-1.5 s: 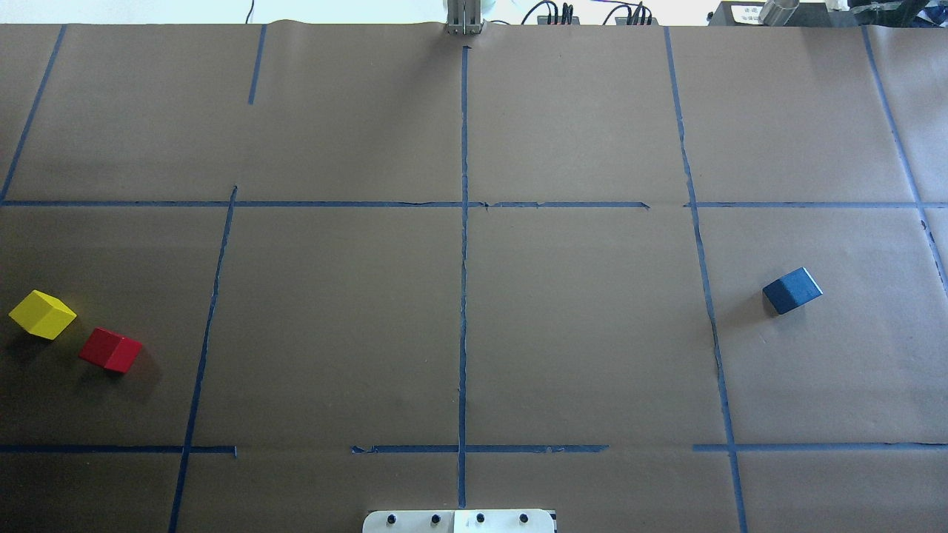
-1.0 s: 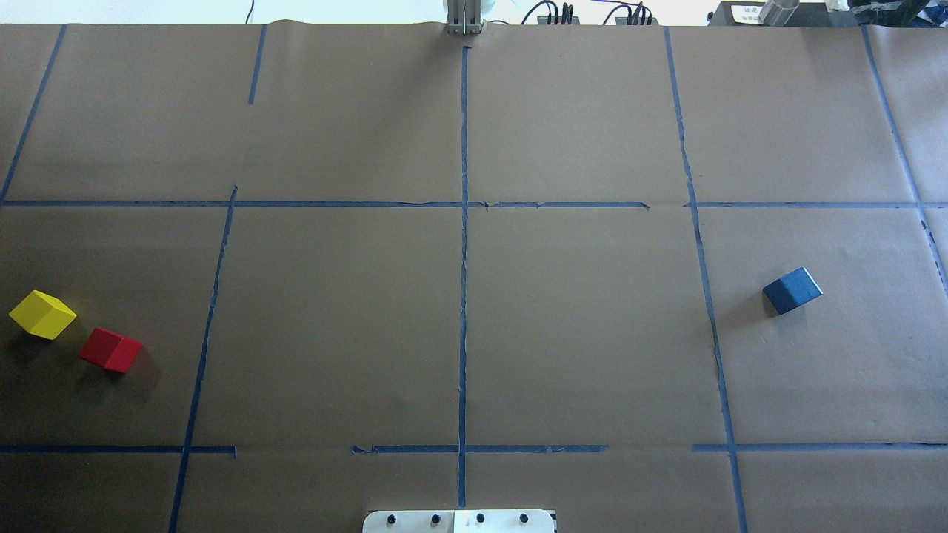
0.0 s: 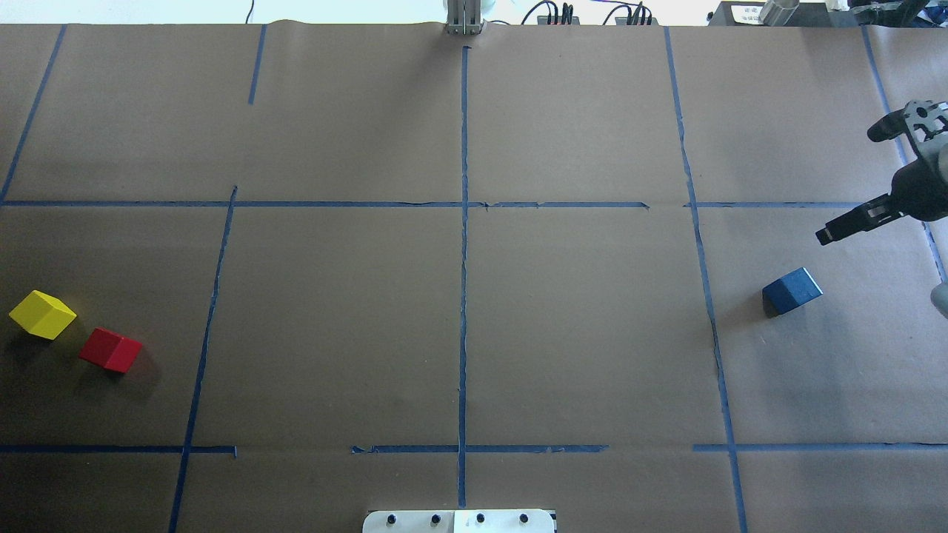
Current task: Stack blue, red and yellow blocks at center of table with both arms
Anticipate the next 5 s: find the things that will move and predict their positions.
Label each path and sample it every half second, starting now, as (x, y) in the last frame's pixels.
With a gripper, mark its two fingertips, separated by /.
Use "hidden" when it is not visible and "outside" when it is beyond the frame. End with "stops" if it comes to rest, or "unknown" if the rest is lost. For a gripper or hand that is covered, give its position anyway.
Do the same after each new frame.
blue block: (792, 290) (791, 290) (790, 290) (784, 286) (736, 265) (619, 240) (512, 237) (460, 249) (459, 265) stops
robot's right gripper: (813, 244)/(855, 226) (773, 278)/(817, 260) (768, 307)/(811, 288) (768, 308)/(797, 296) (717, 279)/(745, 274) (584, 251)/(616, 251) (468, 241)/(500, 246) (438, 260)/(469, 264) (440, 279)/(471, 282) (421, 268)/(476, 272) (467, 202)/(525, 205)

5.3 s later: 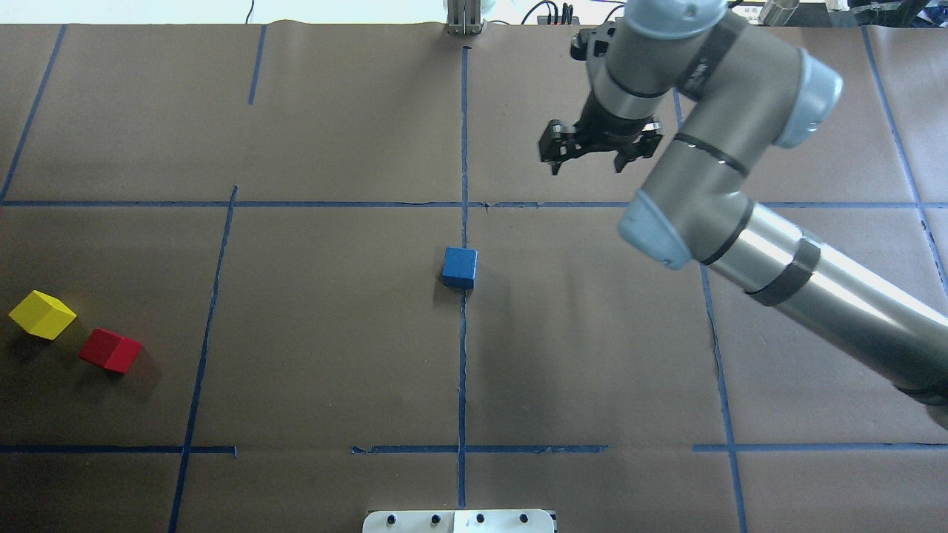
robot's left gripper: outside outside outside outside outside (4, 286)/(52, 306) (52, 314)/(102, 331) (71, 332)/(121, 350) (84, 344)/(132, 363) (104, 345)/(139, 358) (117, 342)/(145, 352)
robot's right gripper: (555, 173)/(612, 171) (771, 164)/(820, 147) outside outside stops

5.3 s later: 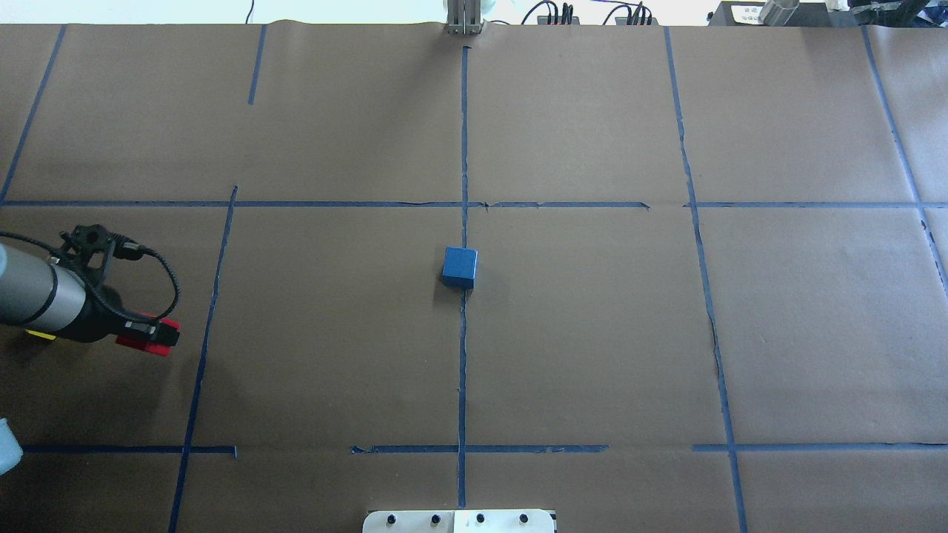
red block: (148, 335) (289, 294) (421, 259) (447, 262) (456, 263) stops
robot's left gripper: (147, 328)/(177, 337) (279, 290)/(313, 296) (407, 261)/(441, 265) (440, 261)/(473, 265) (442, 264)/(475, 269) (441, 264)/(474, 269) (442, 262)/(475, 266) (441, 261)/(474, 264) (443, 259)/(476, 263) (441, 257)/(480, 262) (430, 227)/(487, 232)

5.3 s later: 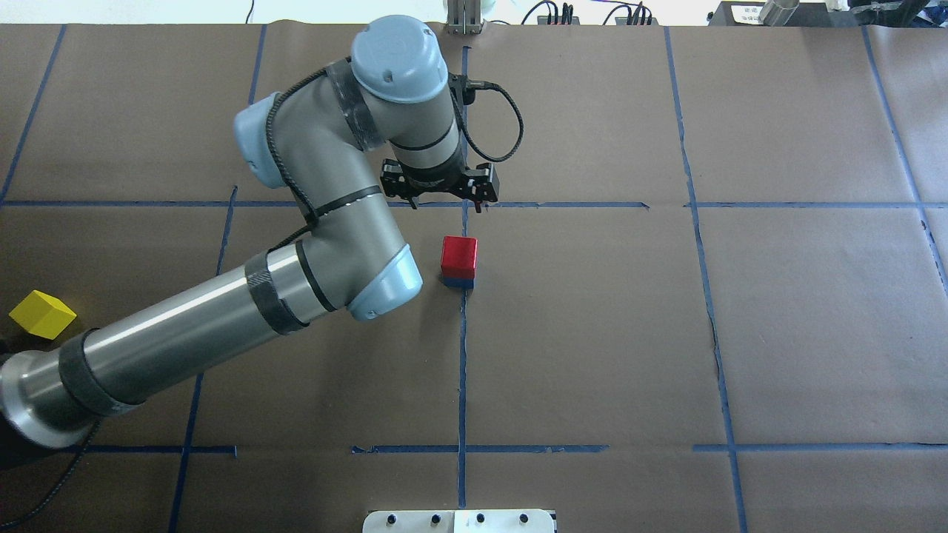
yellow block: (43, 314) (43, 314) (43, 314) (43, 314) (43, 314) (43, 314) (44, 314) (48, 315) (102, 300) (199, 269) (307, 242)
robot's left gripper: (415, 205)/(473, 209) (287, 193)/(342, 206) (91, 216)/(138, 242) outside/(39, 301) outside/(37, 305) outside/(41, 312) (11, 301)/(51, 327) (22, 312)/(58, 337) (48, 311)/(70, 326) (128, 256)/(156, 267) (296, 246)/(331, 252)

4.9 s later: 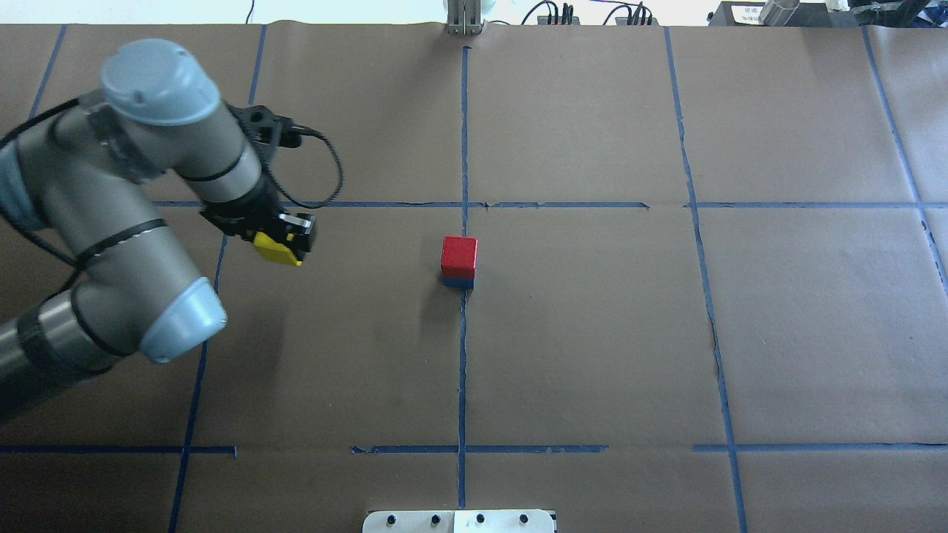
yellow block: (280, 243) (408, 242) (456, 247) stops
robot's left gripper: (265, 245)/(298, 252) (404, 251)/(439, 255) (440, 255)/(475, 258) (446, 253)/(481, 255) (445, 254)/(479, 256) (442, 254)/(476, 256) (440, 254)/(475, 256) (433, 251)/(485, 254) (427, 221)/(490, 224) (329, 204)/(390, 215) (112, 190)/(173, 204)

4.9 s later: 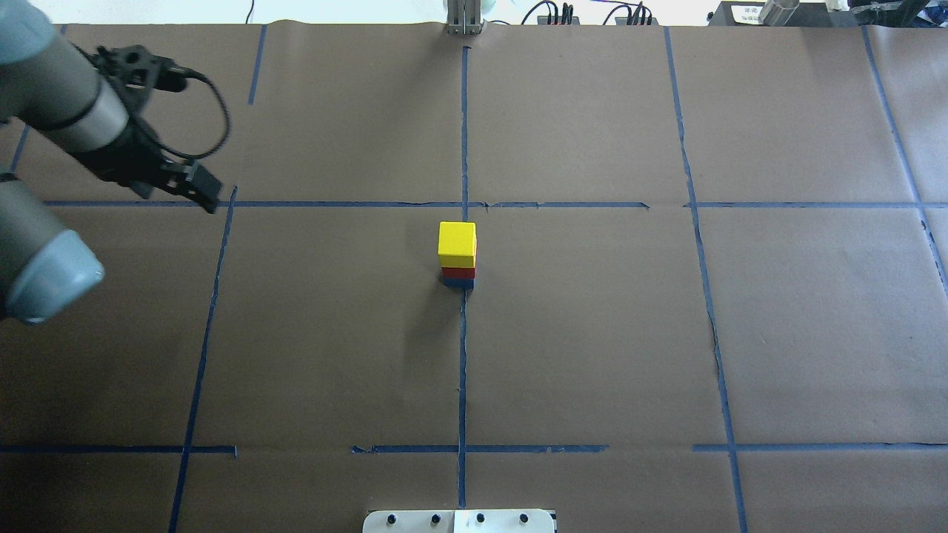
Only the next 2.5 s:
robot's left gripper: (152, 194)/(212, 208) outside outside outside stops

